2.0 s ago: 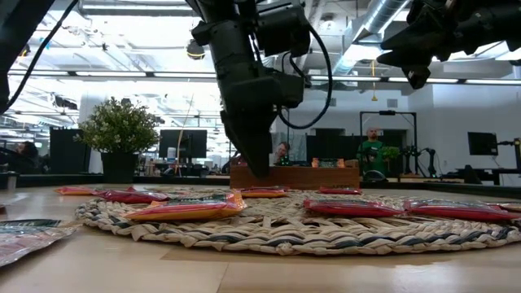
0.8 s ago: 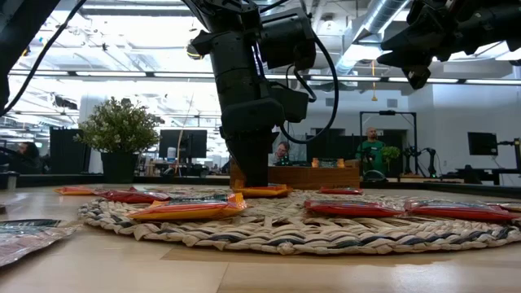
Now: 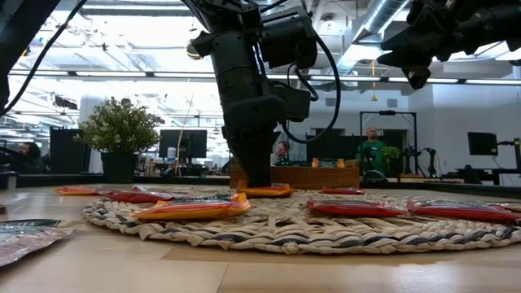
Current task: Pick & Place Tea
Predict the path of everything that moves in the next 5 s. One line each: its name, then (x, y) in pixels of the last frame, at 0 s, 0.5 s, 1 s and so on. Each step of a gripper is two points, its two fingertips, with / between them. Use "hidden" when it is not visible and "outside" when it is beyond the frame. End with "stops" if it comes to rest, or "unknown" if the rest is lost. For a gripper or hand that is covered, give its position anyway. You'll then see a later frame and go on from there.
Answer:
orange tea packet: (265, 191) (271, 181) (304, 138) (338, 95) (353, 77) (351, 78) (352, 78) (360, 74) (361, 74) (363, 73) (357, 83)
robot's left gripper: (263, 195)/(265, 197) (273, 180)/(274, 181) (296, 130)/(296, 130) (341, 72)/(341, 72) (349, 66)/(349, 66) (349, 67)/(349, 67) (348, 69)/(348, 69) (357, 61)/(357, 61) (357, 61)/(357, 61) (356, 62)/(357, 61) (328, 79)/(338, 76)
robot's right gripper: (380, 48)/(377, 59) (380, 49)/(377, 60) (381, 50)/(377, 61) (375, 65)/(371, 77) (364, 62)/(358, 81) (361, 52)/(354, 72) (364, 43)/(355, 64) (364, 44)/(355, 64) (360, 52)/(359, 56) (359, 54)/(359, 54) (354, 62)/(354, 62)

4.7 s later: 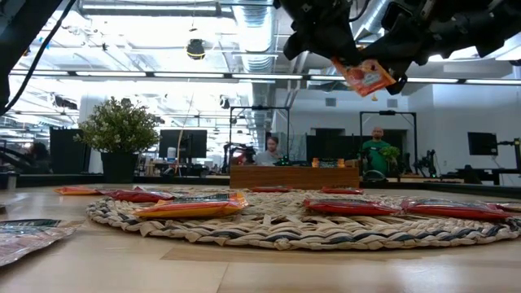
orange tea packet: (363, 73) (353, 89) (341, 109) (331, 140) (320, 151) (322, 154) (323, 158) (325, 162) (326, 169) stops
robot's left gripper: (354, 64)/(357, 61) (295, 94)/(301, 95) (245, 106)/(251, 110) (221, 124)/(227, 126) (193, 101)/(201, 97) (190, 91)/(197, 85) stops
robot's right gripper: (358, 56)/(358, 56) (350, 73)/(350, 73) (336, 95)/(336, 95) (329, 125)/(329, 125) (320, 137)/(320, 137) (322, 142)/(322, 142) (322, 143)/(322, 143) (323, 148)/(323, 148) (322, 147)/(325, 150) (320, 116)/(326, 121) (342, 65)/(345, 72)

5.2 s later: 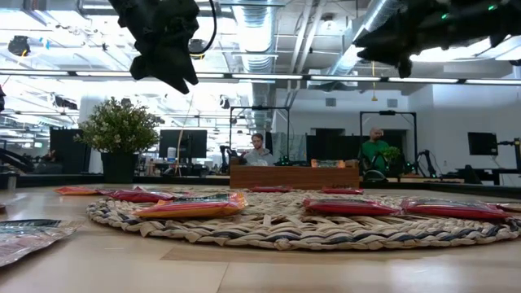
orange tea packet: (79, 190) (79, 190) (79, 190) (79, 190) (79, 190) (79, 190) (79, 190) (79, 190) (79, 189) (80, 187) (111, 161)
robot's left gripper: (189, 92)/(197, 84) (206, 70)/(207, 57) (178, 85)/(175, 68) (164, 98)/(160, 82) (157, 121)/(156, 107) (120, 150)/(122, 143) (102, 182)/(104, 182) (109, 178)/(109, 179) (104, 180)/(103, 181) (95, 196)/(93, 198) (96, 188)/(96, 188)
robot's right gripper: (355, 45)/(356, 53) (369, 42)/(370, 54) (376, 11)/(373, 25) outside/(385, 3) (404, 8)/(395, 25) (399, 12)/(391, 28) stops

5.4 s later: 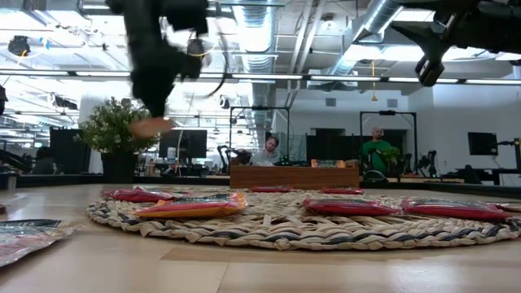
orange tea packet: (152, 127) (243, 93) (335, 59) (338, 63) (342, 68) (343, 71) (343, 74) (344, 74) (349, 87) (347, 105) (337, 121)
robot's left gripper: (167, 129)/(167, 129) (280, 43)/(280, 43) (336, 60)/(336, 60) (339, 61)/(339, 61) (344, 65)/(344, 65) (342, 67)/(342, 67) (341, 68)/(341, 68) (341, 68)/(341, 68) (333, 74)/(338, 74) (254, 108)/(259, 113) (229, 109)/(236, 113)
robot's right gripper: (397, 4)/(390, 22) (396, 3)/(389, 20) (390, 25)/(384, 42) (381, 39)/(376, 60) (362, 43)/(362, 59) (343, 54)/(345, 66) (343, 65)/(344, 71) (343, 68)/(343, 68) (343, 71)/(343, 71) (347, 91)/(347, 91) (342, 107)/(342, 107)

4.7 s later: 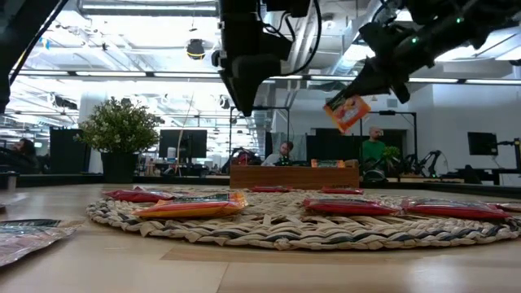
orange tea packet: (347, 111) (332, 126) (322, 139) (322, 154) (322, 154) (327, 159) (331, 164) stops
robot's left gripper: (241, 110)/(247, 115) (216, 106)/(225, 107) (186, 77)/(193, 66) (177, 71)/(183, 57) stops
robot's right gripper: (343, 95)/(343, 95) (332, 111)/(332, 111) (321, 127)/(321, 127) (317, 139)/(317, 139) (318, 141)/(318, 141) (317, 143)/(321, 145) (317, 142)/(322, 145) (321, 141)/(321, 141) (323, 122)/(323, 122) (335, 154)/(335, 154) (334, 159)/(334, 159)

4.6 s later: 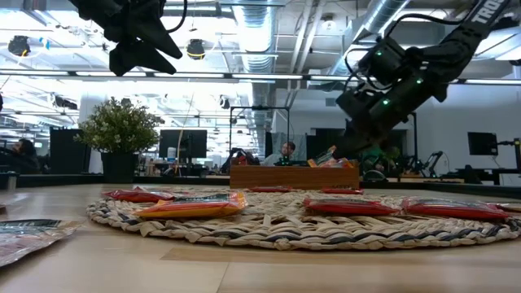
robot's left gripper: (177, 70)/(182, 56) (177, 70)/(182, 56) (177, 70)/(182, 56) (180, 80)/(186, 67) (211, 108)/(215, 86) (248, 113)/(257, 86) (217, 141)/(228, 112) (221, 142)/(228, 101) (234, 152)/(242, 118) (213, 203)/(215, 191) (216, 204)/(219, 198)
robot's right gripper: (332, 158)/(332, 158) (335, 159)/(335, 159) (338, 129)/(338, 129) (371, 71)/(371, 71) (398, 57)/(398, 57) (413, 55)/(413, 55) (424, 41)/(424, 41) (421, 43)/(421, 43) stops

